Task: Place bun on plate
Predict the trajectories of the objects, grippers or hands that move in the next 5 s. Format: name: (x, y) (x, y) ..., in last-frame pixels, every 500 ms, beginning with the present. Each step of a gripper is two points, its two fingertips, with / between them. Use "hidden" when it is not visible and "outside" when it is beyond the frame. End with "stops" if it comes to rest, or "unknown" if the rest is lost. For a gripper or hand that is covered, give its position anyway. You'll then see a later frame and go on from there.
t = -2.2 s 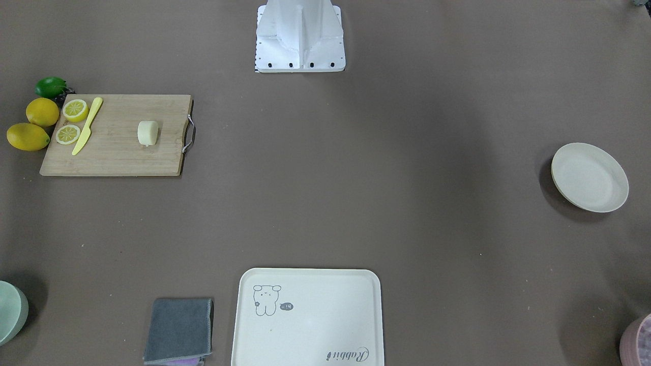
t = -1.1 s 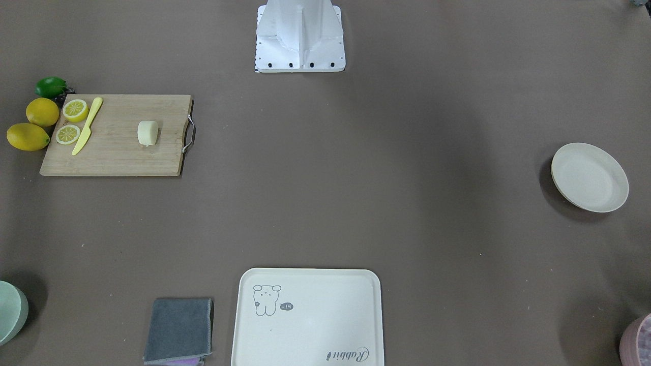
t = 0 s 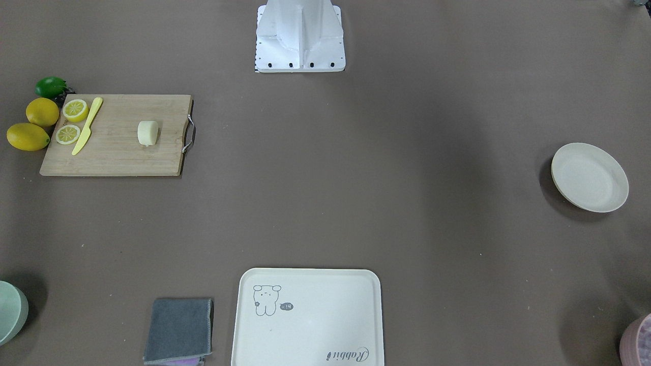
round white plate: (590, 177) (590, 177) (590, 177) (590, 177) (590, 177) (590, 177) (590, 177) (590, 177) (590, 177) (582, 183) (562, 197)
robot's left gripper: outside outside outside outside outside outside outside/(650, 176) outside/(627, 174) (639, 181)/(611, 174) (630, 180)/(606, 174) (614, 183)/(611, 182)

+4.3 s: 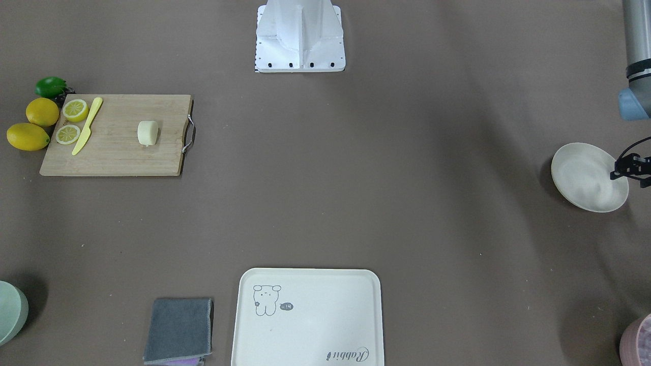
round white plate: (590, 177) (570, 191) (551, 205) (531, 219) (458, 201) (383, 181) (307, 162) (298, 167) stops
robot's left gripper: (633, 181)/(608, 173) (618, 180)/(611, 178) (602, 187)/(599, 186) (576, 214)/(575, 213) (491, 215)/(489, 214) (379, 186)/(378, 186) (339, 161)/(337, 160) (356, 169)/(335, 163) (414, 178)/(384, 169) (470, 192)/(438, 179) (535, 203)/(503, 187)
robot's right gripper: outside outside outside outside outside outside outside outside outside (12, 156)/outside (64, 153)/(24, 168)

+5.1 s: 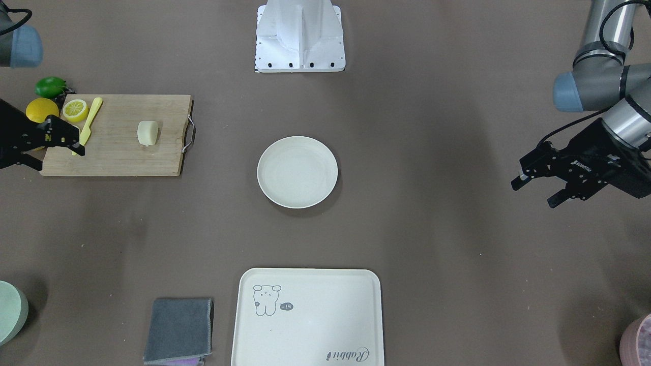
pale steamed bun: (148, 133) (148, 133) (148, 133) (148, 133) (148, 134) (148, 135) (183, 139) (230, 144) (269, 150) (286, 155) (294, 161)
robot's left gripper: (547, 203)/(514, 188) (567, 203)/(533, 188) (569, 202)/(535, 188) (570, 204)/(537, 189) (576, 203)/(542, 189) (583, 199)/(550, 186) (586, 200)/(553, 187) (584, 206)/(551, 194) stops
robot's right gripper: (79, 152)/(39, 166) (108, 147)/(70, 157) (139, 144)/(102, 150) (161, 135)/(125, 140) (166, 131)/(134, 135) (156, 135)/(148, 136) (176, 139)/(170, 140) (237, 145)/(234, 146) (276, 157)/(272, 158) (301, 163)/(293, 167) (315, 153)/(285, 168)

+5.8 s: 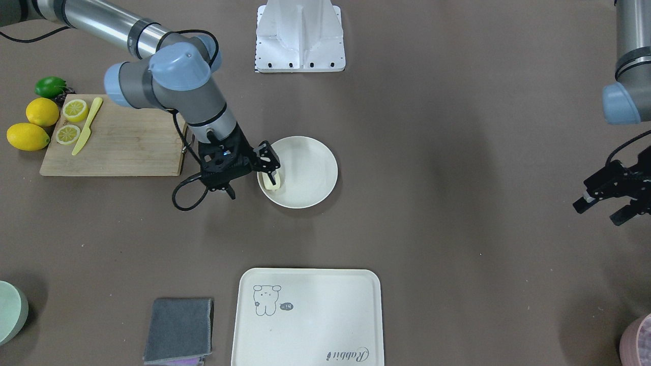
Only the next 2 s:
robot's left gripper: (609, 219)/(575, 208) outside outside outside outside
robot's right gripper: (275, 185)/(237, 198) (179, 226)/(135, 236) (10, 224)/outside outside outside

